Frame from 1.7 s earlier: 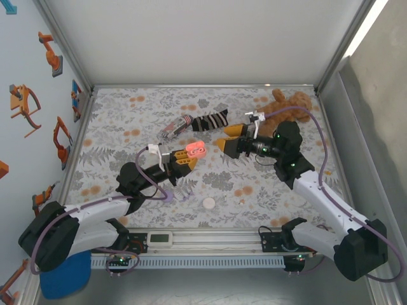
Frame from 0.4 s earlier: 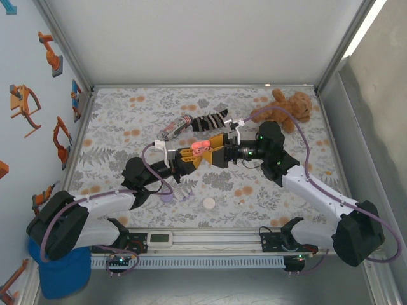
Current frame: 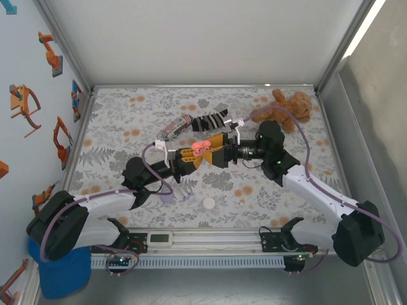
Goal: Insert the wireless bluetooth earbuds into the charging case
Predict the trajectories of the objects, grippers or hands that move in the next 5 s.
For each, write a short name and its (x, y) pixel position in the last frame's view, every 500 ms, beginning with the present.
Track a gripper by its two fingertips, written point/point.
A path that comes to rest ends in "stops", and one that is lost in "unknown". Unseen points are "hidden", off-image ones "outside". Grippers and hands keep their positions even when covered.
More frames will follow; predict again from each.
robot's left gripper: (200, 155)/(201, 159) (201, 156)/(202, 160) (201, 156)/(201, 160) (198, 156)/(199, 161) (196, 157)/(197, 162) (195, 158)/(196, 163) (195, 159)/(196, 163) (195, 159)/(196, 163) (195, 159)/(196, 163) (193, 154)/(197, 165) (181, 152)/(189, 170)
robot's right gripper: (203, 154)/(205, 144) (206, 158)/(208, 146) (206, 158)/(210, 144) (214, 159)/(223, 136) (213, 167)/(219, 142) (209, 166)/(210, 145) (203, 163)/(203, 147) (199, 160)/(199, 150) (199, 158)/(199, 153) (199, 156)/(199, 152) (204, 143)/(205, 140)

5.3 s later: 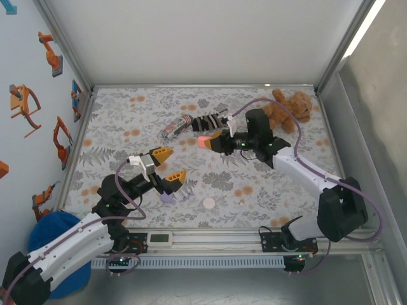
pink charging case: (205, 142) (207, 146) (207, 155) (207, 159) (207, 162) stops
robot's left gripper: (172, 151)/(184, 172) (172, 152)/(185, 173) (172, 152)/(186, 172) (173, 152)/(186, 172) (175, 153)/(188, 172) (175, 153)/(188, 172) (171, 152)/(187, 167) (162, 150)/(181, 160) (152, 151)/(173, 158) stops
robot's right gripper: (206, 142)/(208, 140) (206, 145)/(209, 144) (206, 154)/(209, 154) (206, 159)/(209, 159) (206, 160)/(211, 160) (209, 154)/(215, 154) (215, 158)/(225, 154) (212, 181)/(224, 173) (208, 201)/(220, 191) (204, 207)/(215, 197) (204, 209)/(214, 199)

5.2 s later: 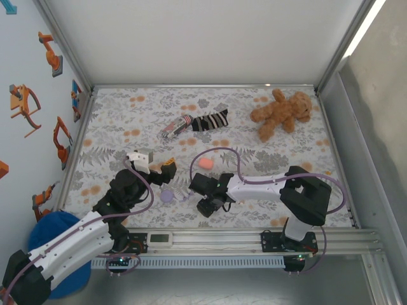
robot's left gripper: (152, 152)/(173, 159) (152, 152)/(173, 159) (152, 151)/(172, 159) (151, 149)/(172, 156) (157, 148)/(176, 154) (180, 148)/(190, 156) (194, 152)/(202, 159) (201, 156)/(206, 161) (204, 158)/(208, 161) (207, 158)/(209, 161) (209, 160)/(210, 161)
robot's right gripper: (204, 209)/(214, 200) (206, 207)/(213, 199) (206, 187)/(213, 179) (204, 166)/(210, 156) (204, 163)/(208, 152) (206, 162)/(209, 151) (207, 162)/(211, 151) stops

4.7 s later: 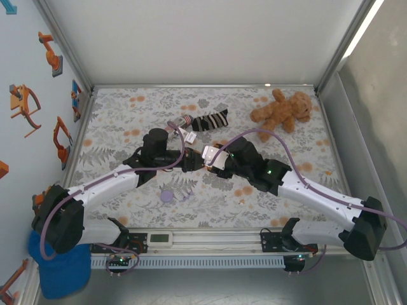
robot's left gripper: (208, 159)/(210, 161) (209, 159)/(210, 161) (201, 156)/(203, 158) (193, 155)/(194, 158) (192, 156)/(193, 160) (192, 157)/(193, 161) (192, 157)/(193, 161) (191, 158)/(192, 162) (190, 159)/(191, 163) stops
robot's right gripper: (209, 163)/(213, 151) (209, 164)/(213, 150) (211, 163)/(221, 142) (210, 165)/(217, 146) (203, 159)/(207, 144) (199, 153)/(203, 140) (198, 149)/(202, 138) (197, 141)/(201, 130) (204, 140)/(211, 131) (215, 148)/(224, 145) (222, 171)/(229, 171)

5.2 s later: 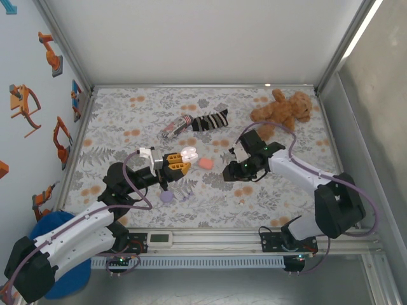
white earbud: (225, 199) (225, 199) (225, 199) (225, 198) (225, 196) (221, 175) (217, 155) (212, 149) (202, 151) (193, 155) (191, 158)
robot's right gripper: (224, 179)/(231, 179) (223, 193)/(230, 193) (223, 195)/(228, 195) (224, 196)/(228, 196) (225, 194)/(228, 194) (220, 177)/(223, 176) (218, 156)/(221, 155) (214, 150)/(216, 148) (204, 152)/(205, 149) (196, 155)/(197, 151) (194, 157)/(195, 153)

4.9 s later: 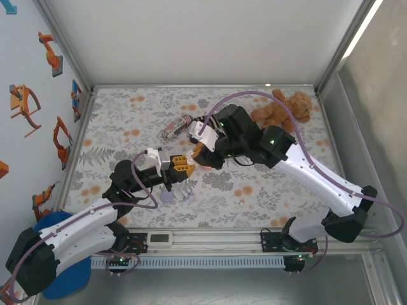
robot's right gripper: (194, 157)/(195, 153) (193, 159)/(194, 155) (193, 160)/(195, 155) (193, 160)/(197, 150) (200, 152)/(212, 132) (208, 145)/(229, 125) (228, 144)/(252, 136) (232, 167)/(255, 162) (234, 181)/(255, 179) (236, 197)/(255, 194) (236, 204)/(255, 200)

